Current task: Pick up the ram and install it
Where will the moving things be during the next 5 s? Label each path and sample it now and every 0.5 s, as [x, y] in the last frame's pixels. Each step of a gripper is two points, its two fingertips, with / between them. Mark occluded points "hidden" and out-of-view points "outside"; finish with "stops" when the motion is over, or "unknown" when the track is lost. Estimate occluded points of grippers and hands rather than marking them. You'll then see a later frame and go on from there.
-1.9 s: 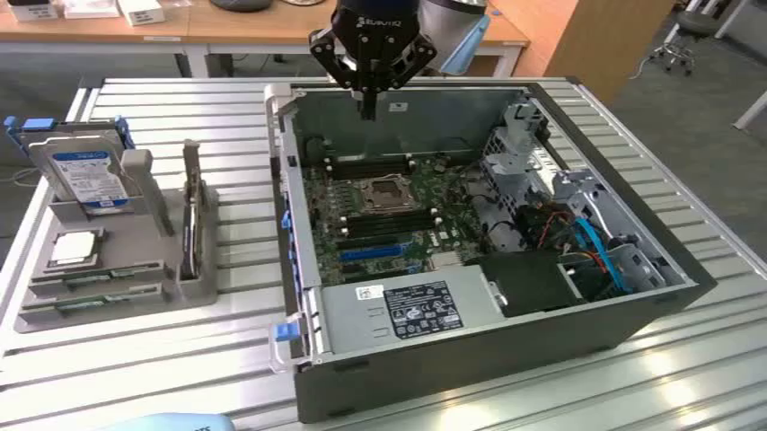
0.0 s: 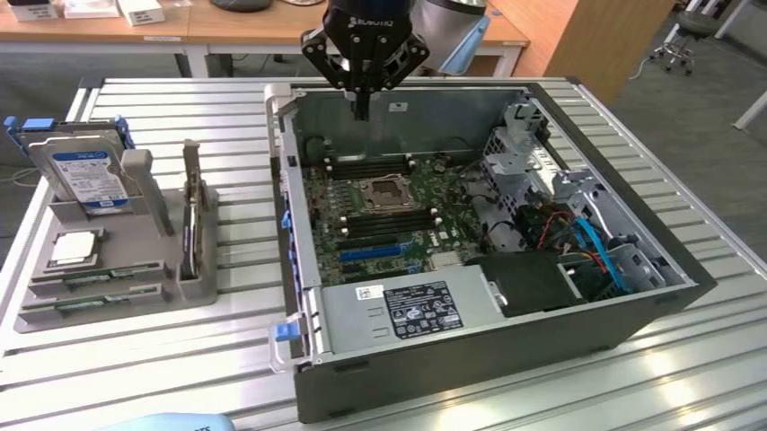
black robot gripper: [357, 119]/[364, 119] [352, 119]/[359, 119] [346, 120]/[353, 120] [340, 121]/[347, 121] [332, 121]/[339, 121] [323, 121]/[330, 121] [314, 121]/[321, 121] [302, 122]/[309, 122] [290, 123]/[297, 123] [277, 124]/[285, 124] [265, 125]/[273, 125]

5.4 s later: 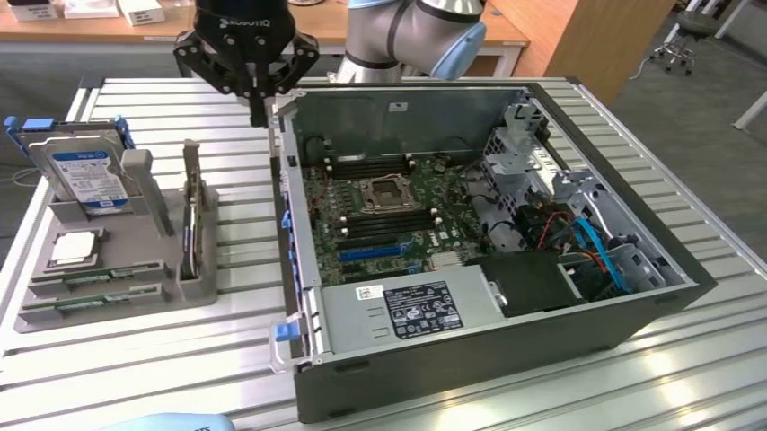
black robot gripper: [255, 126]/[264, 126] [243, 127]/[252, 127] [231, 128]/[240, 128] [219, 129]/[228, 129] [206, 130]/[214, 130] [191, 131]/[200, 131] [176, 132]/[184, 132] [160, 133]/[169, 133] [144, 134]/[154, 134] [129, 135]/[139, 135] [115, 137]/[124, 137]

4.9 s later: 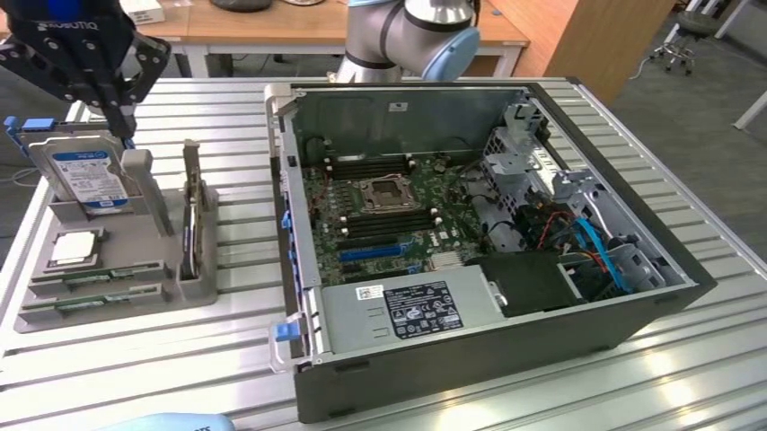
black robot gripper: [117, 136]/[127, 136] [104, 138]/[114, 138] [90, 139]/[100, 139] [76, 141]/[85, 141] [66, 142]/[75, 142] [62, 144]/[72, 144] [59, 146]/[68, 146] [55, 148]/[65, 148] [52, 150]/[61, 150] [49, 156]/[59, 156] [47, 163]/[56, 163]

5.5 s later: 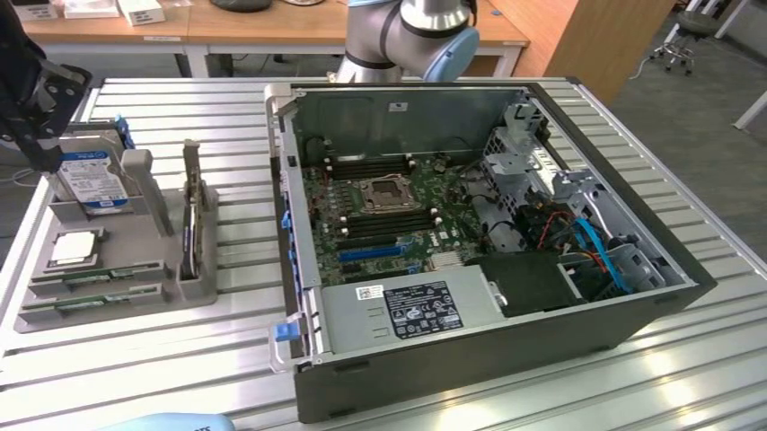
black robot gripper: [44, 170]/[54, 170] [45, 174]/[55, 174] [47, 177]/[56, 177] [48, 181]/[57, 181] [49, 184]/[58, 184] [52, 186]/[61, 186] [56, 187]/[66, 187] [61, 189]/[71, 189] [66, 190]/[75, 190] stops

